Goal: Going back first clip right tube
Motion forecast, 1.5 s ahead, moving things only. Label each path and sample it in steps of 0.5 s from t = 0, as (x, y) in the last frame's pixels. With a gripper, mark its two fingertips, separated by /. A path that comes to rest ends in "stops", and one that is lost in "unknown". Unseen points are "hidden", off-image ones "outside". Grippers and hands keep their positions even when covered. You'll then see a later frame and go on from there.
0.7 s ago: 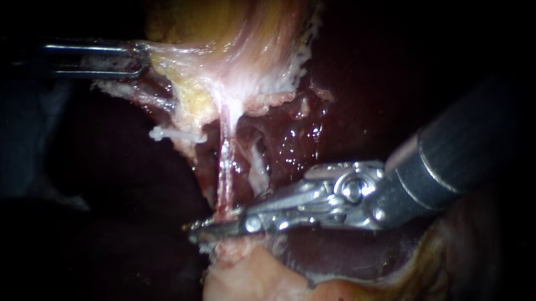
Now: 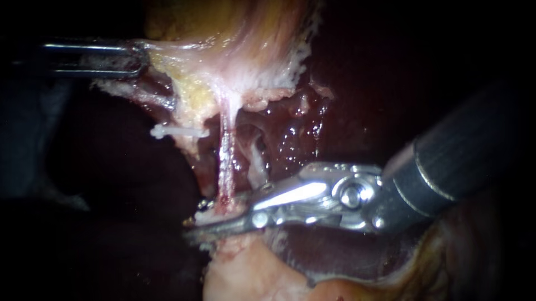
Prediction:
white surgical clip: (219, 216) (234, 201) stops
right gripper: (200, 205)/(186, 236) (246, 180)/(223, 227) (318, 150)/(315, 202) (340, 142)/(338, 196)

